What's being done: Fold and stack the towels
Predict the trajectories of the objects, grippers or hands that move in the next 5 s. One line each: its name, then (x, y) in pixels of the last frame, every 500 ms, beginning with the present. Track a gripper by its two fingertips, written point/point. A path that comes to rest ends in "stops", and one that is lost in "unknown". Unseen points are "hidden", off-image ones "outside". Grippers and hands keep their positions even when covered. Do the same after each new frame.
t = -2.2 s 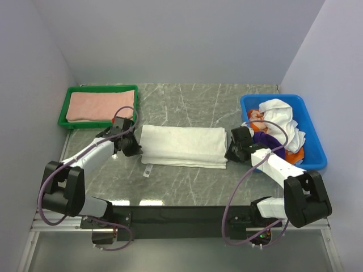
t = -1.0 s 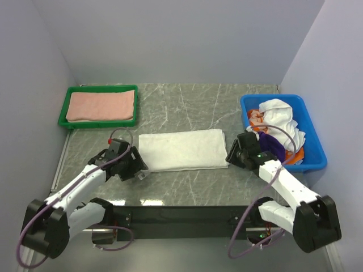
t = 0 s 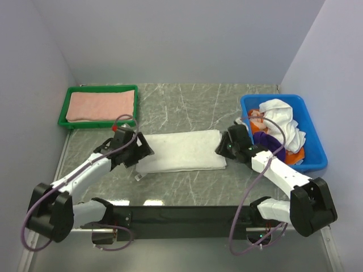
folded white towel: (180, 151) (181, 152) (186, 152) (193, 151) (193, 151) (194, 151) (196, 149) (199, 146) (196, 147) (195, 147) (192, 147)
robot's left gripper: (138, 161)/(153, 152) (114, 137)/(131, 129) (112, 141)/(129, 134) (108, 139)/(126, 131) (106, 139)/(123, 130) (105, 139)/(122, 130) (113, 144)/(129, 135) (140, 156)/(152, 145) (151, 156)/(161, 145) (157, 157)/(163, 147) (158, 155)/(158, 155)
robot's right gripper: (215, 150)/(221, 152) (172, 158)/(177, 156) (192, 166)/(197, 164) (165, 164)/(179, 154) (156, 179)/(165, 168) (155, 179)/(162, 169) (161, 170)/(162, 169) (164, 164)/(165, 163) (161, 164)/(162, 163) (159, 163)/(160, 162) (155, 166)/(164, 160)

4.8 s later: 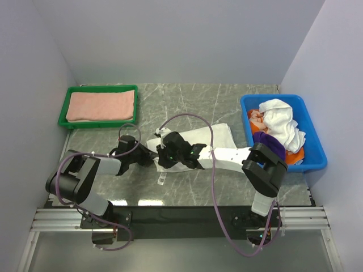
folded white towel: (193, 148) (191, 146) (173, 126) (148, 111) (126, 98) (116, 96) (109, 95) (106, 96) (102, 98) (98, 101) (97, 103)
robot's left gripper: (158, 155)/(158, 155) (157, 146)/(157, 145) (146, 110)/(146, 110) (121, 92)/(121, 92) (97, 83)/(97, 83) (83, 84)/(83, 84) (77, 84)/(77, 84) (71, 85)/(71, 85) (67, 88)/(67, 88) (66, 89)/(66, 89) (63, 96)/(65, 96)
robot's right gripper: (159, 163)/(160, 162) (163, 156)/(178, 147) (190, 150)/(207, 143) (188, 150)/(205, 143) (186, 147)/(202, 139) (183, 146)/(199, 139) (180, 148)/(196, 140) (176, 153)/(192, 144) (175, 153)/(190, 144) stops

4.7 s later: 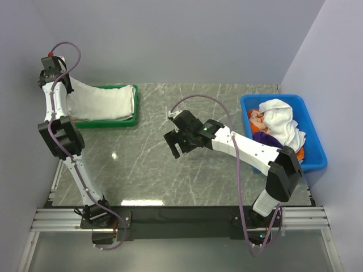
robot's left gripper: (65, 93)/(67, 92) (62, 100)/(69, 99) (57, 99)/(73, 99) (76, 77)/(85, 75) (116, 99)/(116, 99) (134, 110)/(134, 110) (126, 94)/(127, 94) (72, 97)/(73, 97) (67, 114)/(67, 113) (63, 109)/(64, 108) (61, 114)/(65, 111)

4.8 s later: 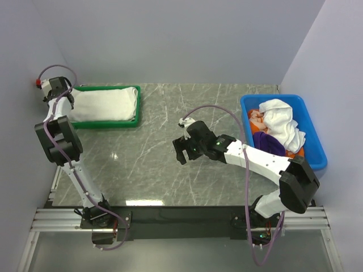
purple towel: (269, 148) (268, 148) (268, 148) (250, 131) (219, 103) (198, 114) (187, 146) (187, 146) (187, 146) (187, 146) (180, 146)
robot's left gripper: (59, 113)/(59, 113) (65, 104)/(78, 92) (116, 125)/(133, 119) (121, 134)/(138, 130) (120, 134)/(138, 130) (121, 133)/(139, 129) (148, 140)/(163, 138) (181, 134)/(194, 136) (183, 142)/(192, 145) (180, 139)/(181, 139) (154, 144)/(155, 144)
robot's right gripper: (178, 158)/(192, 150) (194, 135)/(211, 130) (255, 126)/(274, 135) (265, 139)/(265, 139) (238, 72)/(238, 72) (183, 151)/(196, 146) (202, 143)/(214, 142) (205, 139)/(215, 141) (205, 143)/(215, 145) (201, 145)/(210, 147) (200, 143)/(200, 143)

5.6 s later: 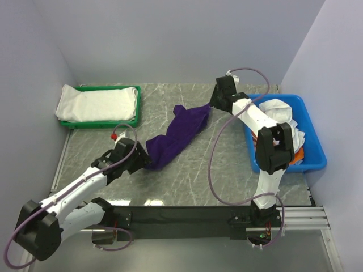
purple towel: (177, 135) (177, 141) (179, 141) (192, 140) (198, 139) (198, 138) (197, 139) (197, 140) (196, 142) (185, 153) (182, 159)
robot's left gripper: (142, 165)/(152, 160) (136, 157)/(148, 150) (134, 160)/(148, 154) (146, 160)/(160, 156) (165, 155)/(175, 154) (183, 142)/(184, 142) (157, 143)/(173, 140) (136, 146)/(153, 141) (135, 153)/(152, 147) (135, 152)/(151, 147) (143, 160)/(157, 156)
robot's right gripper: (211, 104)/(220, 107) (167, 144)/(176, 142) (173, 162)/(180, 160) (207, 155)/(217, 156) (195, 169)/(206, 166) (201, 171)/(213, 169) (200, 173)/(211, 170) (180, 176)/(191, 169) (192, 174)/(192, 174) (184, 194)/(189, 187) (196, 164)/(205, 161)

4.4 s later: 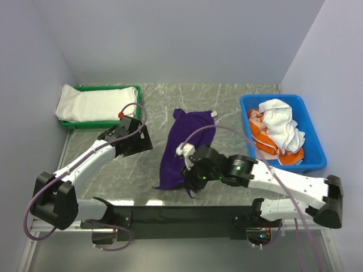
purple towel: (185, 152) (183, 158) (182, 160) (184, 156) (187, 152) (187, 152) (187, 152) (184, 154) (183, 157) (185, 159) (187, 160)
robot's left gripper: (135, 152)/(151, 147) (140, 158)/(154, 154) (166, 156)/(175, 155) (162, 160)/(167, 159) (154, 154)/(165, 151) (164, 154)/(175, 154) (164, 174)/(173, 174) (154, 175)/(163, 175) (152, 179)/(163, 179) (160, 178)/(173, 179) (172, 121)/(180, 120)
robot's right gripper: (184, 187)/(187, 182) (193, 169)/(201, 166) (201, 152)/(208, 152) (216, 137)/(216, 137) (209, 135)/(218, 136) (205, 166)/(209, 166) (204, 160)/(208, 160) (199, 158)/(202, 159) (206, 162)/(209, 162) (219, 165)/(223, 166) (205, 125)/(209, 125)

